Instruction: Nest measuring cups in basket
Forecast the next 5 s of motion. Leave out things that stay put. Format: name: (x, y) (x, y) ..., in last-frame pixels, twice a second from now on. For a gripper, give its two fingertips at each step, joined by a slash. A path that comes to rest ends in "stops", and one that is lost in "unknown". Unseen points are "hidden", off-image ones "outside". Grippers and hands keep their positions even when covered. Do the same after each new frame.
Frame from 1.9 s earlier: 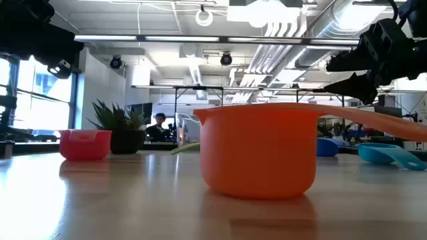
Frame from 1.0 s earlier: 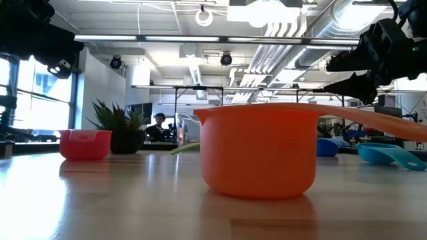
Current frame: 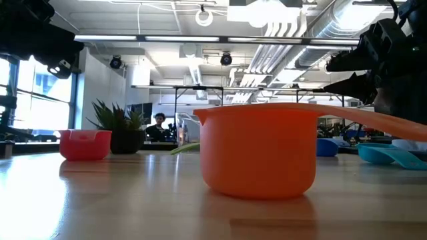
robot's left gripper: (81, 44)/(73, 37) (81, 44)/(73, 37) (81, 44)/(73, 37) (81, 44)/(73, 37) (81, 44)/(73, 35) (88, 26)/(82, 16) outside outside outside (99, 32)/(94, 31) (84, 71)/(75, 70)

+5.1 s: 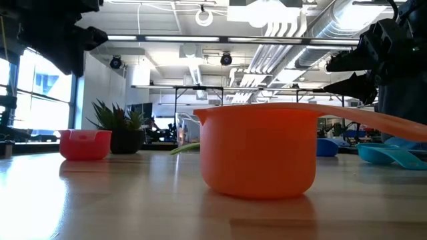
red measuring cup: (85, 145) (85, 145) (85, 145) (85, 145) (92, 137) (141, 89) (204, 11) hidden (247, 20) (249, 55) (239, 60)
robot's left gripper: (80, 77)/(70, 76) (70, 106)/(59, 106) (65, 130)/(53, 131) (71, 139)/(61, 141) (69, 140)/(69, 140) (128, 87)/(128, 87) outside outside (229, 3)/(229, 2) (224, 44)/(223, 44) (209, 56)/(208, 55)

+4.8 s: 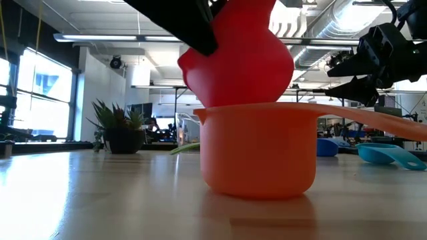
orange measuring cup: (268, 147) (267, 147) (262, 147) (255, 147) stops
red measuring cup: (239, 59) (239, 63) (246, 93) (255, 135) stops
robot's left gripper: (215, 53)/(215, 53) (210, 60)/(209, 60) (214, 64)/(207, 60) (216, 65)/(208, 58) (215, 12)/(212, 5) (191, 22)/(190, 19) (181, 43)/(181, 42) (178, 52)/(179, 50) stops
robot's right gripper: (326, 77)/(324, 95) (326, 77)/(324, 95) (326, 77)/(324, 95) (326, 77)/(324, 95) (327, 78)/(325, 96) (327, 79)/(325, 96) (322, 57)/(321, 82) (326, 30)/(330, 53) (329, 11)/(339, 27) (315, 18)/(330, 25) (311, 66)/(324, 71)

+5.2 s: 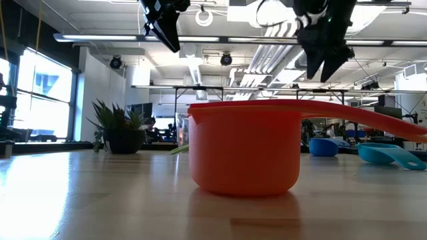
dark blue measuring cup: (326, 147) (326, 147) (326, 147) (326, 147) (326, 147) (326, 147) (328, 132) (331, 118) (319, 90) (286, 40) (254, 1)
robot's left gripper: (178, 52)/(179, 51) (177, 52)/(179, 51) (177, 52)/(179, 51) (177, 52)/(179, 51) (177, 52)/(179, 51) (177, 52)/(179, 51) (177, 52)/(179, 51) (178, 52)/(180, 50) (170, 50)/(171, 48) (157, 46)/(157, 43) (149, 34)/(150, 29)
robot's right gripper: (309, 81)/(321, 84) (309, 117)/(320, 115) (310, 134)/(321, 130) (313, 140)/(320, 137) (312, 140)/(317, 138) (317, 143)/(322, 141) (324, 146)/(325, 145) (329, 125)/(329, 125) (335, 93)/(335, 93) (288, 27)/(288, 28) outside

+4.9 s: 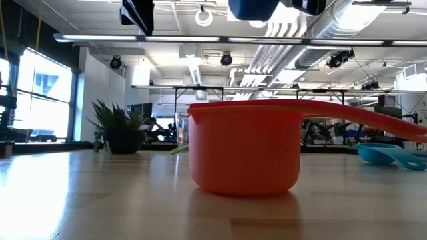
orange measuring cup: (255, 147) (255, 147) (255, 147) (255, 147) (255, 147) (255, 147) (255, 147) (265, 147) (293, 147) (313, 147) (313, 147)
red measuring cup: (255, 135) (255, 135) (255, 135) (255, 135) (255, 135) (255, 135) (255, 135) (265, 136) (293, 138) (313, 139) (313, 139)
dark blue measuring cup: (254, 1) hidden (249, 6) (275, 26) (304, 36) (322, 43) (327, 49) (329, 52) (328, 51) (335, 44) (306, 14)
robot's left gripper: (150, 36)/(151, 32) (136, 19)/(137, 13) (128, 11)/(129, 4) (115, 1)/outside (132, 20)/(132, 9) (153, 74)/(154, 63) (164, 125)/(168, 115) (186, 154)/(192, 145) (241, 150)/(250, 142) (262, 129)/(271, 119) (234, 5)/outside
robot's right gripper: outside outside outside outside (295, 18)/(295, 18) (313, 32)/(313, 33) (319, 41)/(319, 42) (316, 40)/(317, 40) (316, 39)/(316, 40) (323, 33)/(324, 34) outside

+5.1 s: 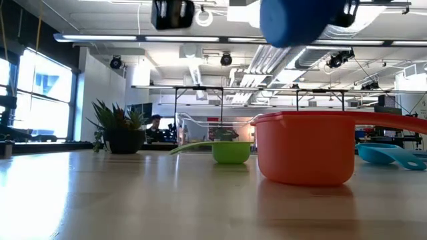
dark blue measuring cup: (302, 9) hidden (282, 8) (304, 54) (315, 65) (323, 82) (320, 99) (314, 127) stops
robot's right gripper: outside outside outside (305, 52)/(305, 53) (318, 57)/(317, 58) (332, 74)/(331, 74) (338, 81)/(332, 84) (331, 66)/(323, 73) (359, 107)/(354, 106) (394, 138)/(386, 137) (418, 138)/(409, 138)

